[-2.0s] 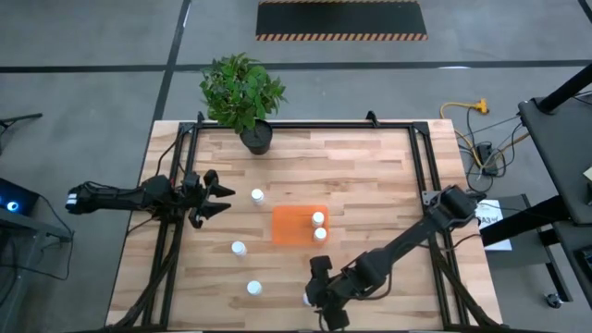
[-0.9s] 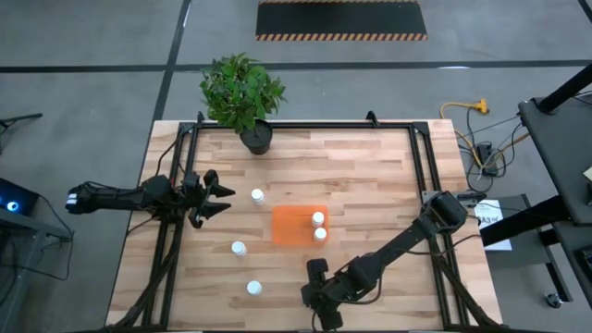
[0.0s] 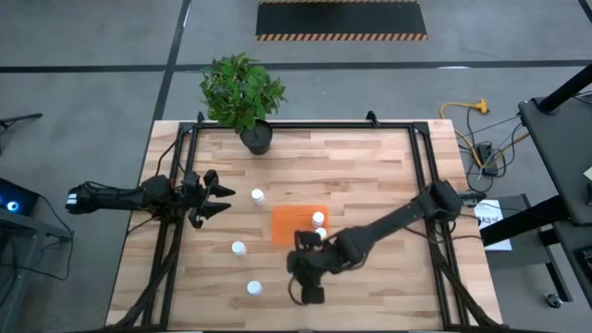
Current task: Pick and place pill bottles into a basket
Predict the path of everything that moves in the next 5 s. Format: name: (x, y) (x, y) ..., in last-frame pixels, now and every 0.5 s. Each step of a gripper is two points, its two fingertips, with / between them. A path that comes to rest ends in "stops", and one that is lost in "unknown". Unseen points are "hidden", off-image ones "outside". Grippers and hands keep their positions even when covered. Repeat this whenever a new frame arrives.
robot's right gripper: (297, 279)/(296, 269) (285, 244)/(287, 235) (291, 234)/(292, 225) (309, 220)/(310, 211) (302, 219)/(303, 210) (296, 219)/(296, 211) (296, 220)/(297, 212) (297, 221)/(298, 213) (298, 224)/(299, 209) stops

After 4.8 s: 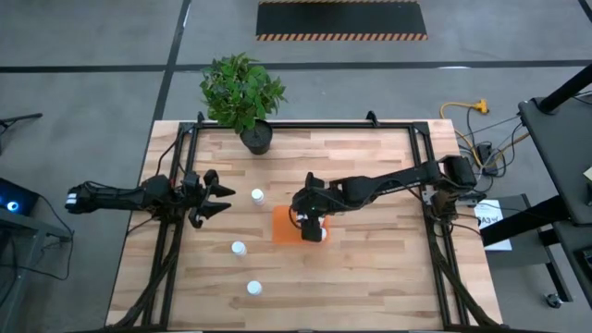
robot's left gripper: (235, 193)/(231, 204) (235, 193)/(231, 204) (235, 193)/(231, 204) (235, 193)/(231, 204) (235, 193)/(231, 204) (235, 193)/(231, 204) (235, 193)/(231, 204) (234, 193)/(231, 204) (234, 193)/(231, 204) (234, 193)/(230, 200) (212, 176)/(201, 184)
robot's right gripper: (296, 220)/(297, 206) (295, 220)/(297, 206) (288, 218)/(288, 202) (326, 190)/(325, 175) (372, 178)/(368, 162) (414, 176)/(408, 159) (423, 184)/(417, 166) (391, 200)/(385, 186) (378, 208)/(374, 194) stops

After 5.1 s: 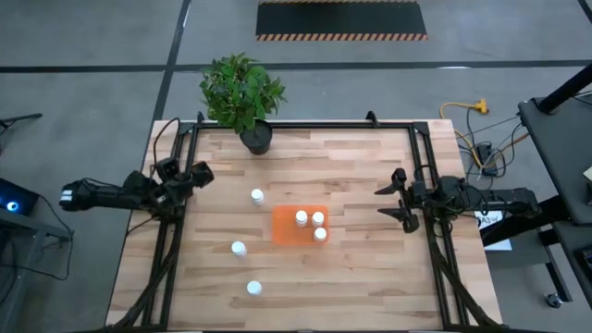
robot's left gripper: (210, 174)/(198, 182) (205, 163)/(191, 171) (197, 168)/(179, 180) (195, 202)/(172, 213) (195, 213)/(171, 224) (234, 234)/(213, 247) (252, 281)/(239, 295) (266, 291)/(265, 304) (274, 299)/(279, 311) (246, 277)/(256, 286) (236, 278)/(249, 285)

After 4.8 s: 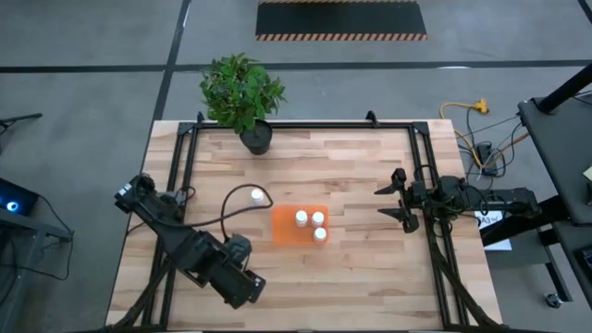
robot's left gripper: (238, 277)/(249, 285) (233, 279)/(246, 286) (243, 286)/(254, 294) (245, 285)/(256, 292) (250, 286)/(261, 293) (250, 282)/(261, 290) (250, 284)/(261, 292) (251, 286)/(261, 295) (250, 289)/(260, 297) (252, 291)/(258, 296) (261, 277)/(268, 282)

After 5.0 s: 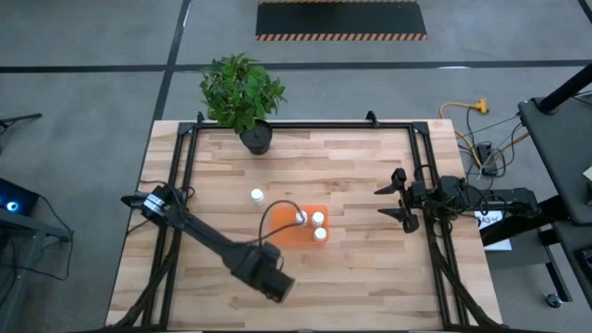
robot's left gripper: (261, 277)/(268, 282) (294, 254)/(301, 259) (300, 246)/(307, 251) (296, 236)/(302, 242) (299, 229)/(304, 235) (299, 231)/(304, 238) (299, 230)/(303, 237) (301, 232)/(305, 239) (301, 232)/(305, 239) (300, 229)/(306, 240) (295, 230)/(302, 240)

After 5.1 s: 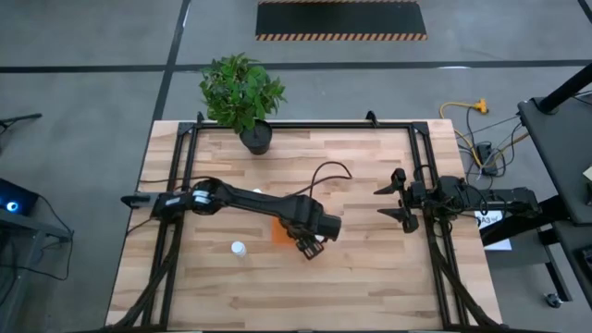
robot's left gripper: (295, 229)/(302, 240) (281, 228)/(290, 237) (249, 245)/(260, 251) (240, 249)/(251, 253) (234, 248)/(245, 252) (234, 248)/(245, 252) (235, 248)/(246, 252) (238, 249)/(245, 251) (242, 242)/(250, 245) (258, 223)/(266, 227) (279, 215)/(285, 221)

